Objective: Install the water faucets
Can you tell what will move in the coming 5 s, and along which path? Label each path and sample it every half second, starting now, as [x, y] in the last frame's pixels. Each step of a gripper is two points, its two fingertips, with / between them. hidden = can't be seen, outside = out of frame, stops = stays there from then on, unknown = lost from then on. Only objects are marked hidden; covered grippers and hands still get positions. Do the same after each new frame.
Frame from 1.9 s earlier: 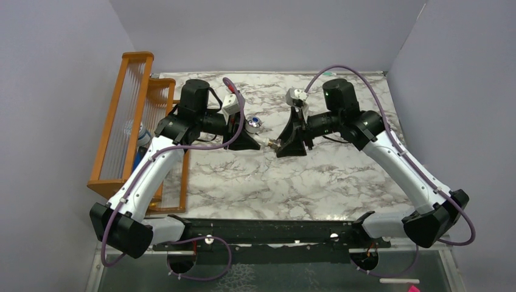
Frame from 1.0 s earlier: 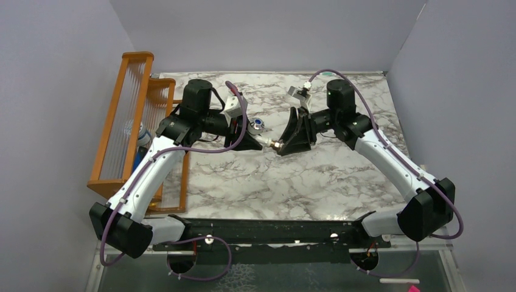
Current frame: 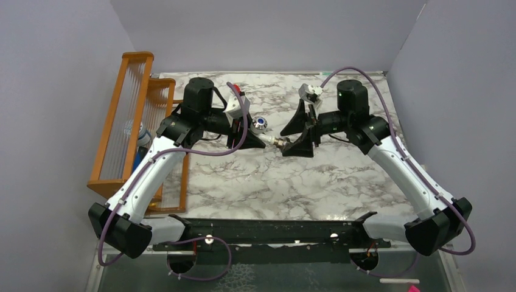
white faucet with chrome knob: [260, 133] [261, 123] [262, 119] stops
metal hex nut fitting: [283, 144] [288, 132] [290, 128] [291, 129] [291, 130] [290, 130] [290, 127] stops
robot's left gripper: [267, 138]/[267, 144] [270, 129]/[270, 135] [272, 126]/[272, 132] [273, 126]/[272, 132] [273, 127]/[272, 132] [272, 127]/[272, 132] [272, 124]/[272, 130] stops
robot's right gripper: [283, 153]/[280, 134] [291, 150]/[296, 125] [290, 141]/[298, 115] [287, 139]/[293, 117] [285, 137]/[289, 122] [285, 138]/[288, 122] [285, 135]/[287, 122] [285, 131]/[286, 124] [288, 134]/[293, 117] [289, 141]/[298, 115] [289, 134]/[295, 116]

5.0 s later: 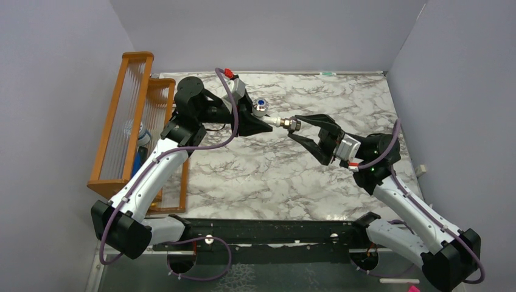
robot's right gripper: [289, 134]/[295, 117] [286, 134]/[291, 117] [286, 131]/[290, 116] [287, 128]/[290, 117] [288, 126]/[291, 113] [291, 129]/[300, 103] [289, 141]/[296, 114] [286, 139]/[292, 118] [286, 133]/[291, 116] stops

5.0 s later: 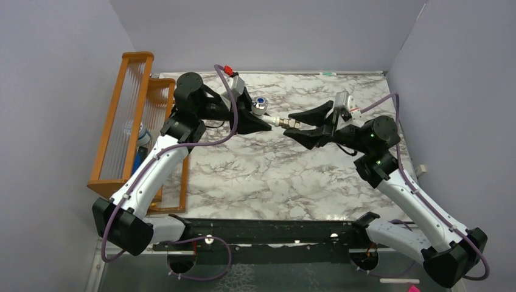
robot's right gripper: [284, 130]/[287, 117] [284, 129]/[290, 111] [287, 134]/[296, 105] [285, 139]/[294, 112] [284, 134]/[290, 115] [284, 128]/[289, 113] [282, 128]/[286, 117] [283, 123]/[288, 111] [286, 128]/[294, 104] [285, 134]/[292, 111] [285, 131]/[291, 113]

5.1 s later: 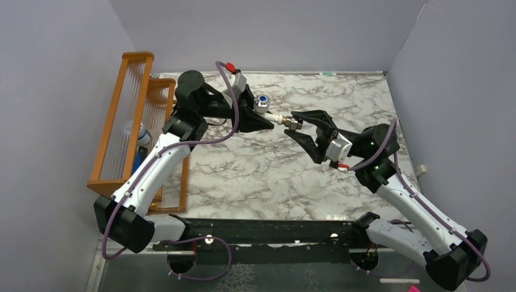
robot's right gripper: [285, 131]/[290, 113] [285, 130]/[290, 115] [282, 126]/[285, 114] [285, 125]/[288, 112] [285, 140]/[290, 115] [283, 137]/[288, 116] [284, 130]/[288, 116] [285, 127]/[290, 112] [285, 119]/[288, 112] [289, 116]/[296, 101] [285, 127]/[293, 106]

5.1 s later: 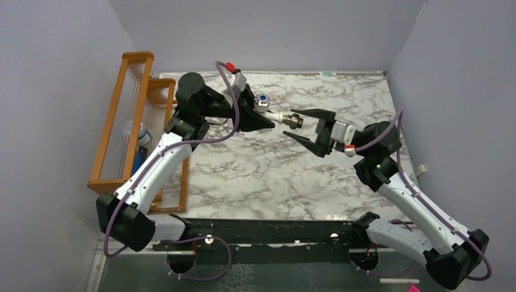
robot's right gripper: [284, 130]/[291, 110] [285, 129]/[290, 113] [282, 124]/[286, 111] [283, 119]/[286, 113] [291, 115]/[300, 98] [289, 129]/[299, 105] [285, 133]/[291, 113] [286, 133]/[291, 118] [287, 127]/[291, 120] [291, 124]/[300, 108] [285, 138]/[290, 117]

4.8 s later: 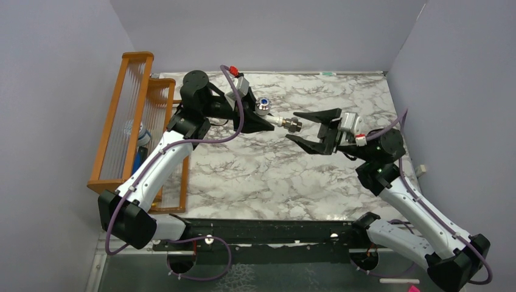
robot's right gripper: [287, 134]/[293, 113] [285, 137]/[289, 117] [285, 132]/[289, 117] [285, 132]/[289, 117] [285, 130]/[287, 122] [290, 120]/[298, 103] [285, 140]/[291, 112] [285, 139]/[291, 115] [285, 136]/[289, 122] [287, 133]/[290, 124] [292, 125]/[296, 116]

